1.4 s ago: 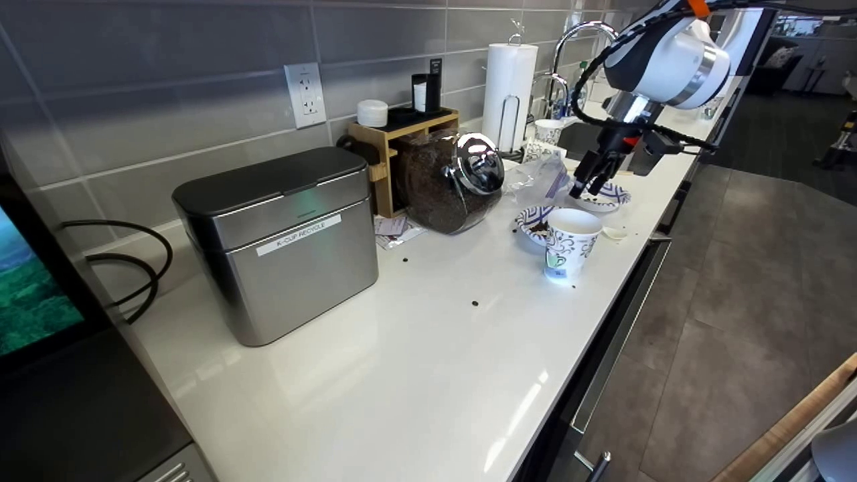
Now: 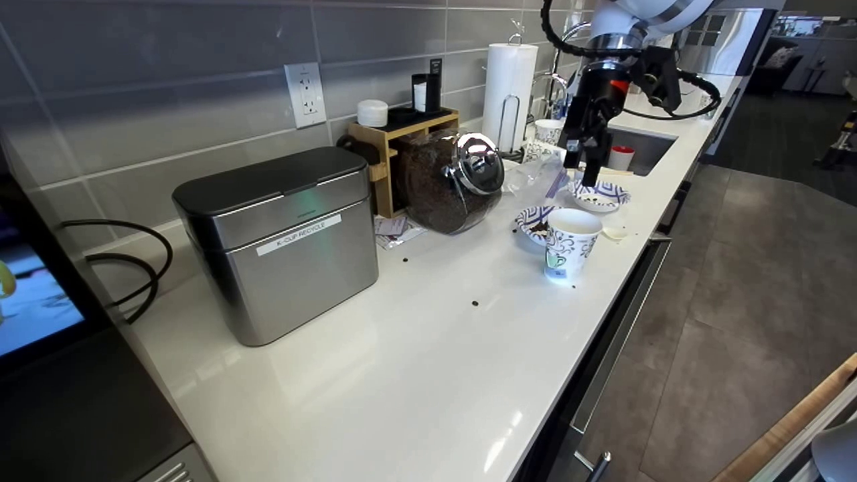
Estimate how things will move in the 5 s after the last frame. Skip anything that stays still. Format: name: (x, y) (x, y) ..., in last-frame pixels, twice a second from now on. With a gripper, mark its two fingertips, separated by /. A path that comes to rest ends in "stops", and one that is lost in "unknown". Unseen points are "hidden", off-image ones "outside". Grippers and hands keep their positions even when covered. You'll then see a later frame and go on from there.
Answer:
patterned paper cup: (570, 244) (570, 244) (570, 244) (570, 244) (570, 244) (570, 245) (574, 240) (577, 234) (575, 228) (571, 223) (573, 220)
gripper: (588, 187)/(572, 171) (575, 198)/(548, 189) (578, 215)/(549, 213) (575, 219)/(543, 220) (564, 229)/(543, 230) (553, 233)/(549, 233) (562, 225)/(560, 225) (576, 216)/(575, 216) (581, 204)/(581, 203) (583, 200)/(583, 199) (587, 198)/(588, 197)

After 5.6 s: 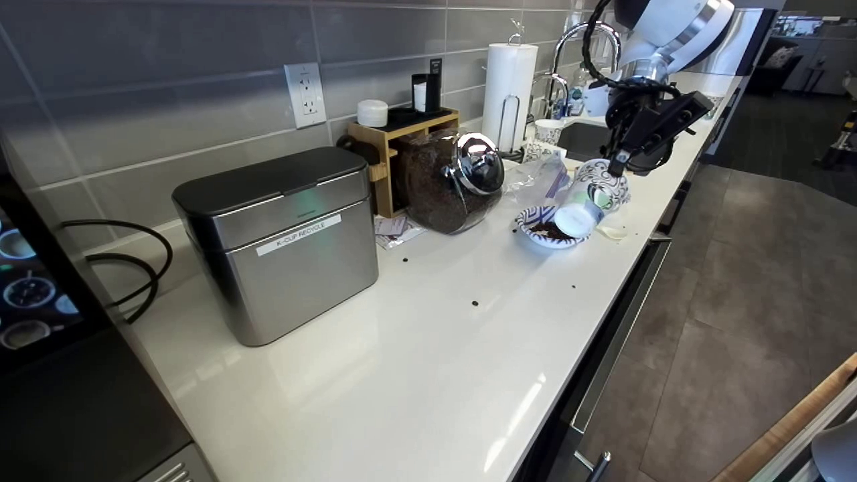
patterned paper cup: (589, 201) (577, 188) (571, 181) (578, 176) (582, 164) (584, 150) (587, 135) (585, 131) (583, 127) (550, 147) (525, 171)
gripper: (613, 179)/(615, 178) (603, 169)/(605, 168) (595, 167)/(597, 166) (604, 163)/(606, 162) (608, 156)/(610, 156) (612, 142)/(614, 141) (613, 131)/(615, 131) (613, 125)/(615, 124) (616, 114)/(618, 113) (582, 137)/(584, 136) (552, 159)/(554, 160)

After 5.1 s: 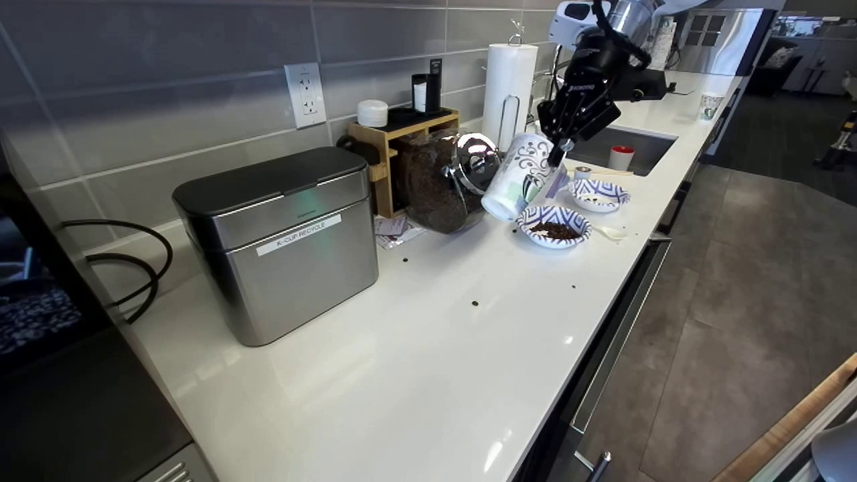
patterned paper cup: (520, 177) (521, 178) (523, 180) (518, 181) (517, 190) (525, 200) (535, 211) (538, 221) (533, 227) (525, 232) (522, 240)
gripper: (550, 165)/(552, 166) (549, 169)/(551, 169) (557, 172)/(559, 172) (545, 167)/(547, 168) (543, 177)/(545, 178) (550, 183)/(552, 184) (561, 196)/(563, 197) (561, 205)/(563, 206) (554, 214)/(556, 215) (541, 220)/(543, 220) (538, 226)/(545, 228)

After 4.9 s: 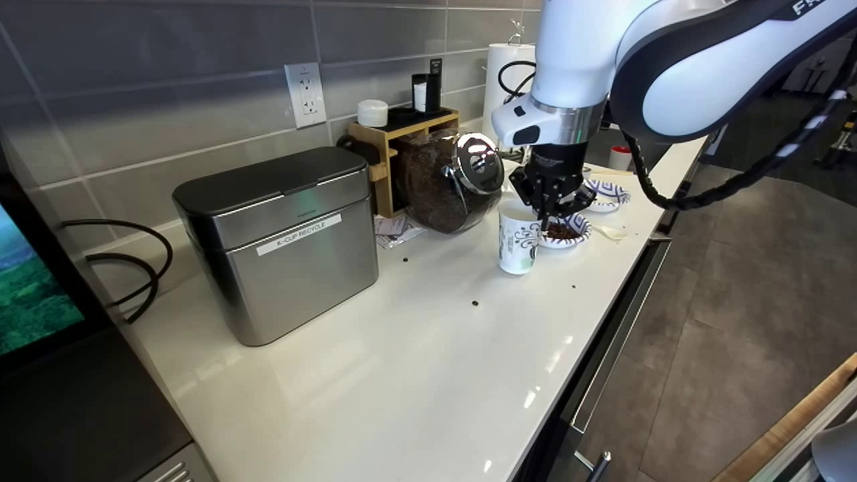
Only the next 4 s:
gripper: (541, 225)/(542, 226) (526, 219)/(554, 230) (517, 211)/(565, 230) (517, 209)/(566, 229) (528, 190)/(577, 210) (540, 171)/(592, 189) (549, 166)/(597, 185) stops

